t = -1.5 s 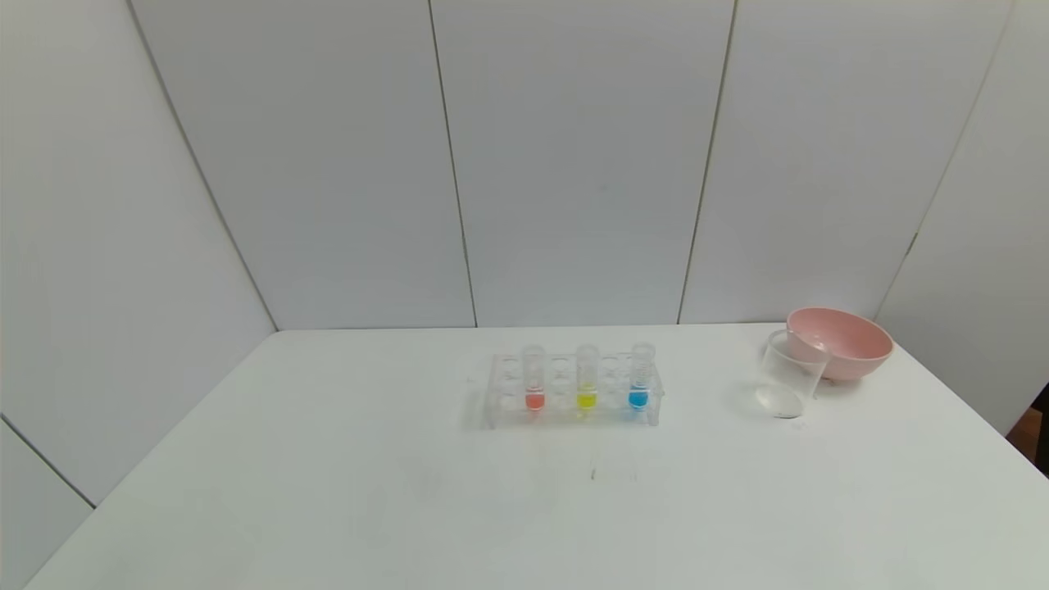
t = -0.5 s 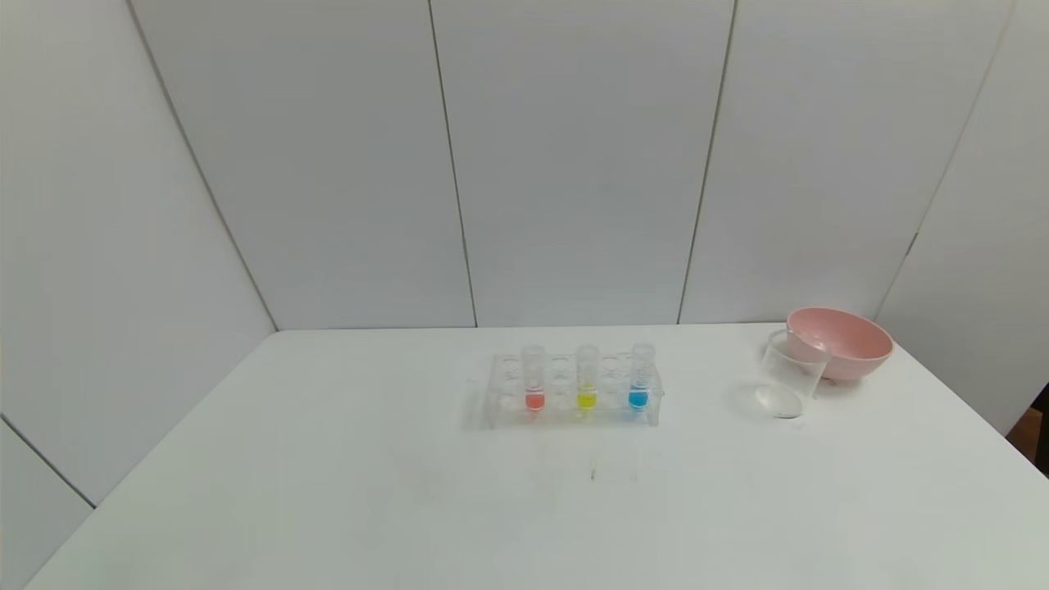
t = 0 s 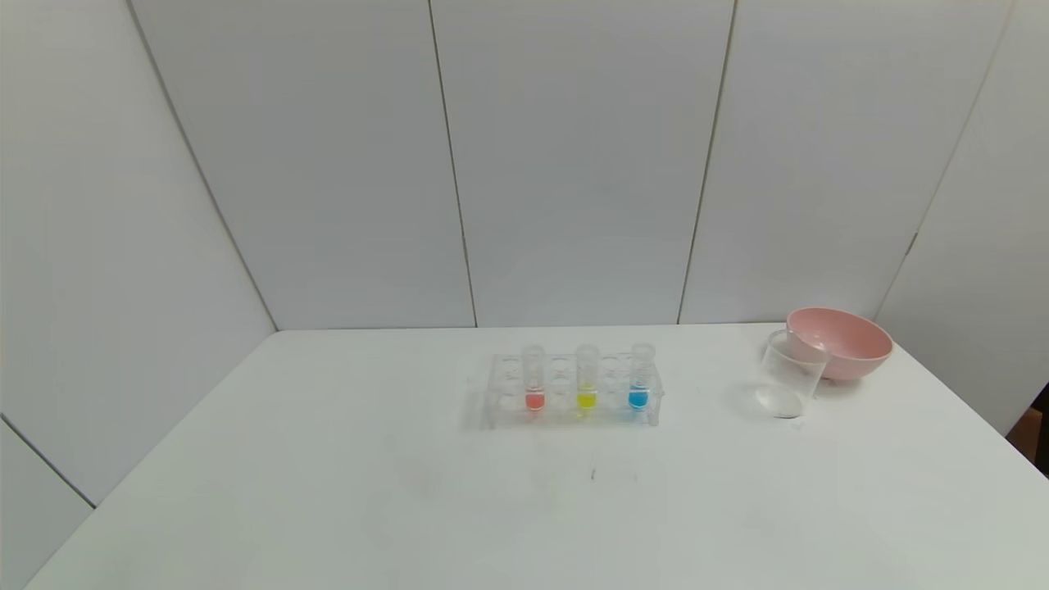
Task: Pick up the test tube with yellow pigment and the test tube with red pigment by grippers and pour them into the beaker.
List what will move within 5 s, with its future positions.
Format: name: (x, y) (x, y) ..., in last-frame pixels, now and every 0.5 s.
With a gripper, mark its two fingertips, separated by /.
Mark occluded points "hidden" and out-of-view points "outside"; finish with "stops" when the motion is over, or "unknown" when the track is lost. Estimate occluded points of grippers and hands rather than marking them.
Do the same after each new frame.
robot's right gripper: outside outside (961, 403)/outside (789, 431)/(880, 410) (649, 431)/(738, 406) (539, 414)/(623, 394) (498, 392)/(574, 377) (491, 381)/(561, 370) (497, 365)/(563, 356) stops

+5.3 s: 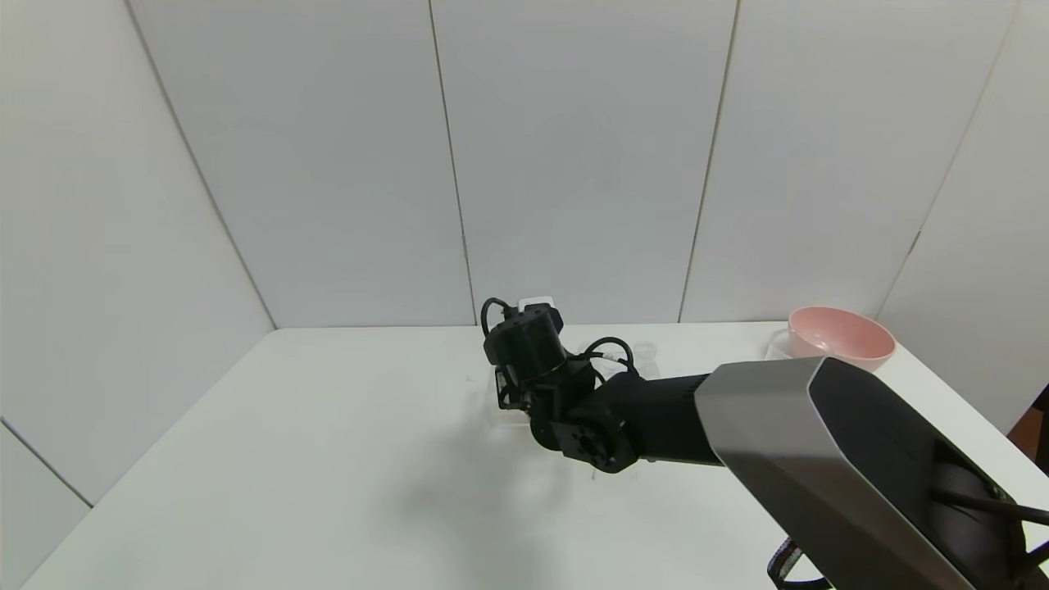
test tube with red pigment: hidden hidden hidden hidden hidden (546, 359) (559, 385) (633, 384) (732, 370) (809, 361) (858, 354)
robot's right gripper: (516, 367)/(553, 363) (529, 364)/(547, 361) (528, 364)/(547, 361) (528, 342)/(547, 339) (530, 334)/(550, 330) (529, 338)/(549, 334) (533, 372)/(554, 365) (594, 383)/(613, 373) (711, 373)/(724, 362) (806, 352)/(818, 340) (876, 347)/(887, 335)

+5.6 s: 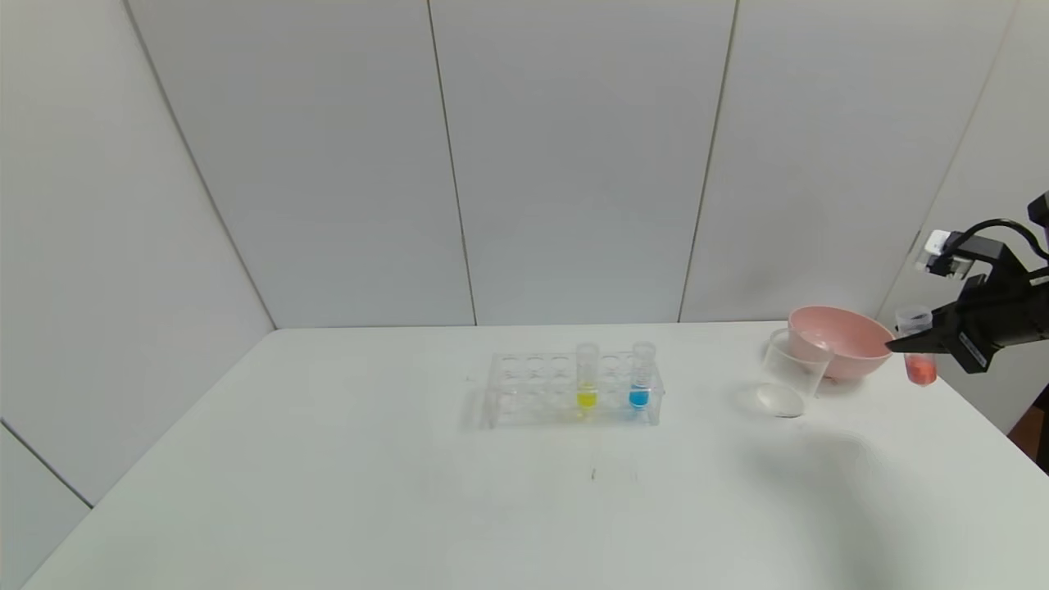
test tube with red pigment: (916, 346) (899, 347) (890, 333) (868, 324) (859, 324) (856, 328) (853, 332) (852, 333) (855, 334) (858, 332) (866, 329)
robot's right gripper: (893, 345)/(902, 331) (879, 349)/(885, 334) (869, 335)/(875, 321) (831, 323)/(838, 307) (829, 333)/(834, 317) (841, 338)/(844, 321) (840, 343)/(843, 326) (835, 347)/(837, 329) (839, 347)/(842, 329) (840, 344)/(842, 326) (855, 336)/(855, 317)

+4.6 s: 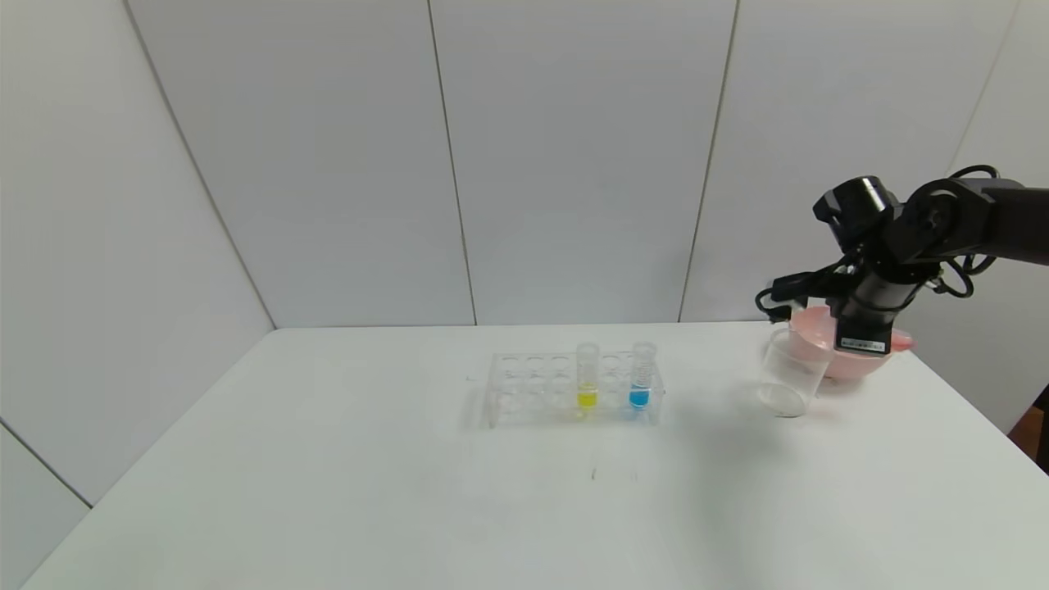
test tube with red pigment: (859, 331) (868, 328) (867, 322) (870, 317) (874, 312) (878, 307) (876, 302) (874, 296) (884, 288) (894, 279) (886, 279)
robot's right gripper: (845, 343)/(847, 324) (856, 335)/(856, 316) (857, 328)/(855, 309) (855, 326)/(853, 307) (860, 324)/(857, 305) (871, 313)/(865, 294) (869, 306)/(863, 286) (865, 307)/(863, 287) (856, 310)/(865, 294) (872, 280)/(887, 271) (874, 242)/(892, 237)

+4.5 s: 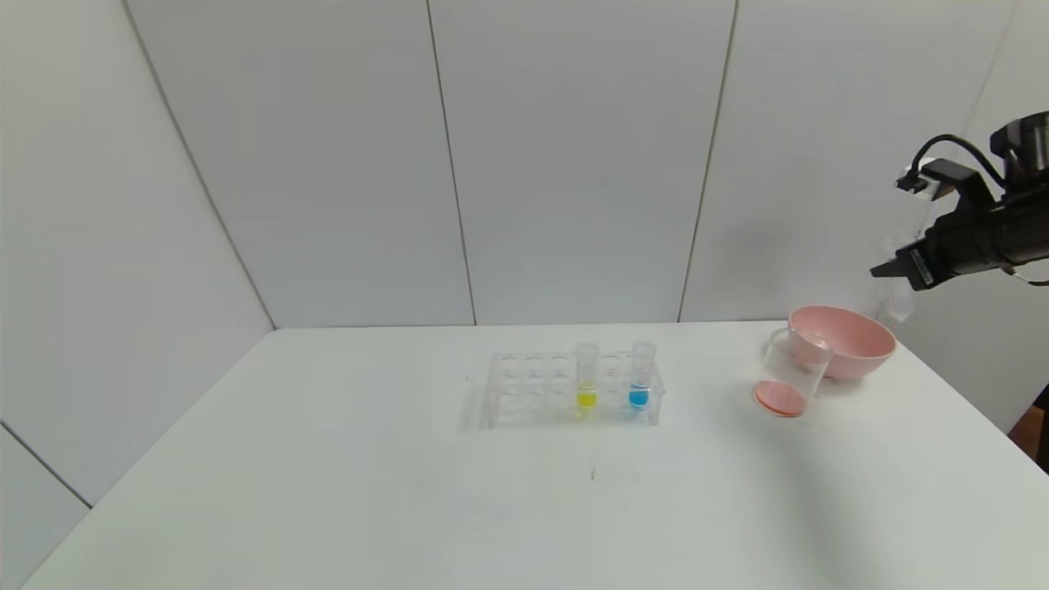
test tube with red pigment: (895, 279) (885, 279) (875, 280) (867, 296) (858, 313) (851, 325) (843, 338) (838, 346) hidden hidden hidden
robot's right gripper: (873, 277)/(888, 269) (874, 241)/(892, 236) (869, 266)/(888, 264) (861, 285)/(880, 284) (854, 297)/(872, 297) (846, 296)/(880, 296) (837, 297)/(888, 296) (833, 288)/(893, 286) (787, 289)/(855, 285) (716, 295)/(791, 292) (685, 337)/(770, 330)

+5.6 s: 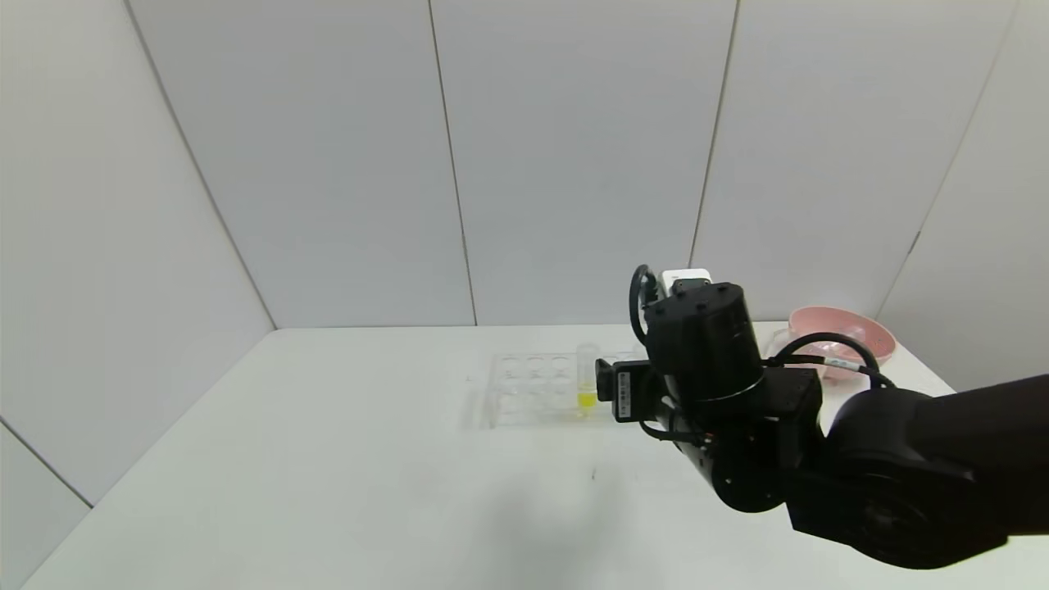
robot's right gripper: (610, 361)/(694, 357) (573, 373)/(650, 367) (554, 369)/(626, 366) (555, 358)/(622, 358) (558, 356)/(624, 356) (554, 359)/(621, 359) (572, 362)/(601, 362) (577, 362)/(595, 361) (578, 350)/(596, 349) (582, 317)/(602, 316) (587, 308)/(608, 307)

